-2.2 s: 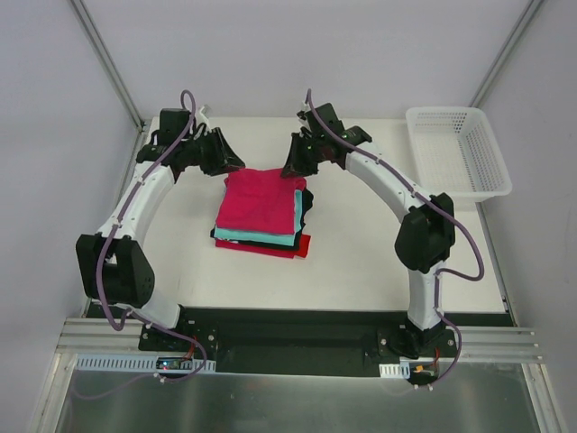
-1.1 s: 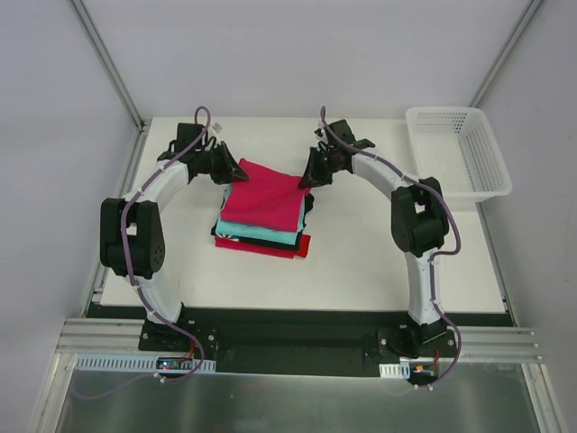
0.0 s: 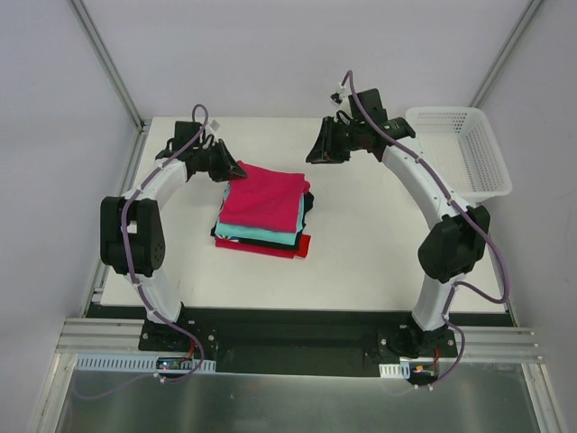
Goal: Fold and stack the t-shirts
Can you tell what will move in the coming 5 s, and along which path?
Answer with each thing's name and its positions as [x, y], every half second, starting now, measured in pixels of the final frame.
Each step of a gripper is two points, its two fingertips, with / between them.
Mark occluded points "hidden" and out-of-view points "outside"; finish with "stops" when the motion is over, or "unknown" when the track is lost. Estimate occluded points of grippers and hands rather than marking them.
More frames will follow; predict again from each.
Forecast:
folded pink t-shirt: [263, 198] [261, 198] [261, 198] [260, 200] [260, 200] [260, 200] [260, 200] [258, 200] [245, 196] [203, 188] [191, 186]
folded turquoise t-shirt: [260, 215] [260, 215] [260, 215] [260, 215] [260, 215] [260, 215] [260, 215] [258, 214] [244, 209] [204, 201] [193, 198]
folded black t-shirt: [262, 219] [262, 219] [262, 219] [262, 219] [262, 219] [262, 219] [262, 219] [261, 219] [248, 214] [207, 205] [196, 203]
folded red t-shirt: [262, 229] [262, 229] [262, 229] [262, 229] [262, 229] [262, 229] [262, 229] [261, 228] [250, 223] [210, 215] [199, 213]
robot's left gripper: [246, 173]/[246, 173] [232, 177]/[232, 177] [243, 176]/[243, 176] [241, 208]/[241, 208] [239, 208]/[239, 207] [256, 196]/[256, 196] [314, 224]/[314, 224] [303, 227]/[303, 227] [282, 221]/[282, 221] [239, 206]/[239, 206] [231, 193]/[232, 193]
robot's right gripper: [308, 160]/[312, 161] [310, 171]/[314, 172] [293, 191]/[293, 191] [281, 218]/[281, 218] [288, 232]/[288, 232] [297, 205]/[317, 205] [390, 215]/[426, 225] [398, 235]/[435, 245] [396, 237]/[433, 246] [391, 237]/[427, 246] [388, 240]/[424, 248]

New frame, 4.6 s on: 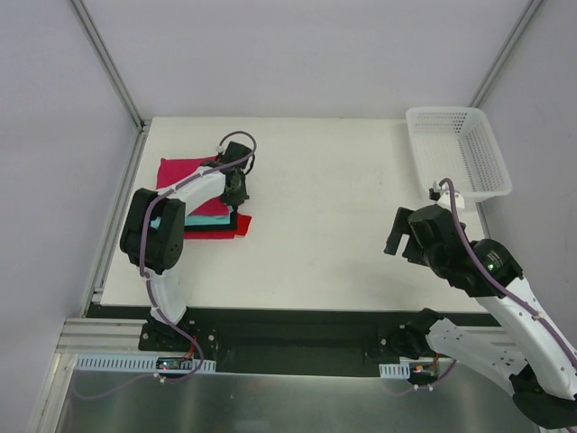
folded pink t-shirt: [191, 186] [191, 186] [191, 186] [191, 186] [191, 183] [191, 171] [187, 153] [185, 142] [182, 142] stops
folded turquoise t-shirt: [193, 198] [193, 198] [193, 198] [193, 198] [194, 195] [193, 183] [187, 165] [185, 155] stops
folded black t-shirt: [196, 203] [196, 203] [196, 203] [196, 203] [196, 200] [195, 188] [190, 171] [187, 161] stops
folded red t-shirt: [199, 213] [199, 213] [199, 213] [199, 213] [200, 210] [197, 199] [191, 181] [188, 170] stops
robot's left gripper: [234, 203]/[235, 203] [231, 182]/[232, 181] [214, 233]/[214, 233] [206, 250]/[207, 250] [204, 241]/[205, 241] [203, 222]/[204, 222] [193, 198]/[193, 198] [192, 175]/[192, 174] [266, 137]/[266, 137] [241, 159]/[242, 159] [223, 157]/[223, 157]
robot's right gripper: [390, 239]/[426, 248] [387, 240]/[423, 248] [383, 245]/[417, 253] [383, 248]/[417, 257] [384, 249]/[418, 257] [383, 248]/[417, 254] [383, 244]/[417, 249] [378, 241]/[413, 245] [374, 241]/[408, 245] [382, 245]/[416, 249] [385, 244]/[420, 248]

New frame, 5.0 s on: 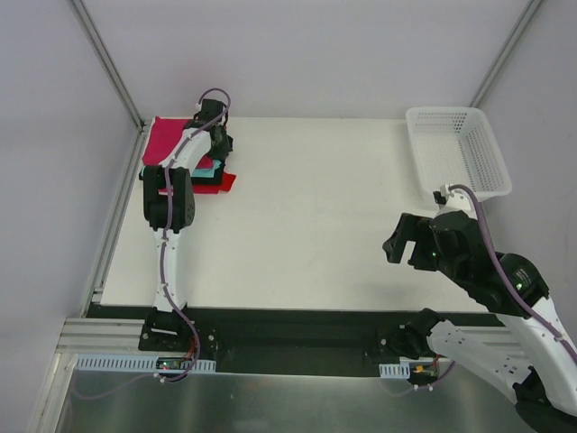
robot's left gripper: [223, 157]/[223, 157] [213, 150]/[213, 150] [219, 144]/[219, 144] [177, 134]/[178, 133] [184, 159]/[184, 159] [185, 151]/[186, 151] [192, 145]/[192, 145] [195, 149]/[195, 149] [151, 157]/[152, 157] [150, 169]/[150, 168] [165, 169]/[166, 168]
robot's right gripper: [385, 244]/[420, 248] [384, 241]/[419, 245] [376, 240]/[410, 244] [371, 244]/[404, 248] [371, 244]/[404, 248] [371, 245]/[404, 248] [370, 246]/[403, 249] [369, 247]/[402, 251] [370, 248]/[402, 251] [370, 248]/[402, 251] [364, 247]/[395, 251]

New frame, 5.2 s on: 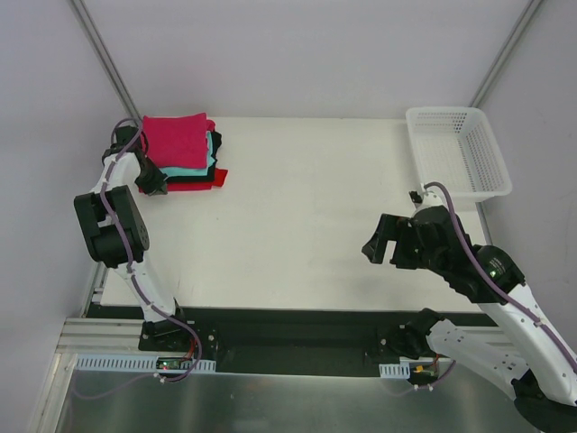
robot's left gripper: [165, 191]/[166, 191] [158, 188]/[158, 188] [155, 183]/[155, 183] [169, 176]/[169, 176] [221, 163]/[247, 152] [265, 220]/[295, 221] [237, 242]/[270, 245] [225, 235]/[258, 237] [213, 224]/[248, 227] [213, 227]/[247, 232] [216, 222]/[250, 227]
robot's right gripper: [364, 248]/[396, 251] [364, 248]/[396, 251] [363, 247]/[396, 250] [360, 245]/[393, 248] [359, 242]/[392, 244] [361, 223]/[395, 224] [375, 238]/[410, 240] [402, 235]/[439, 239] [406, 220]/[446, 221] [398, 236]/[436, 234] [390, 229]/[427, 227]

